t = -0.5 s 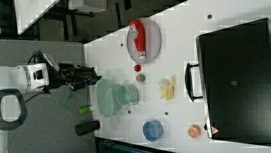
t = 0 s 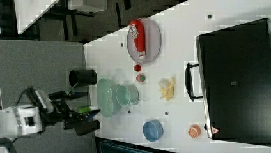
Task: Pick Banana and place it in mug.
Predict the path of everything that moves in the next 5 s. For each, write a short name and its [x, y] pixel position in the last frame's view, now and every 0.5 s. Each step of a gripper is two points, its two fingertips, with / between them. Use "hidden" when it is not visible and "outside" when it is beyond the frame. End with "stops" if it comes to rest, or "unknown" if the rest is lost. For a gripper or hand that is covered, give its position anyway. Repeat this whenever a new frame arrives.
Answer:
peeled toy banana: [167, 89] [167, 89] [167, 89] [167, 89] [167, 90] [158, 90] [135, 88] [111, 86] [101, 91] [95, 98] [100, 100]
black robot gripper: [88, 93]/[100, 110] [108, 92]/[120, 102] [128, 92]/[140, 93] [148, 91]/[160, 85] [158, 91]/[167, 87] [156, 91]/[163, 88] [132, 88]/[138, 86] [109, 85]/[114, 83] [100, 90]/[105, 89] [96, 97]/[99, 97] [97, 98]/[101, 99]

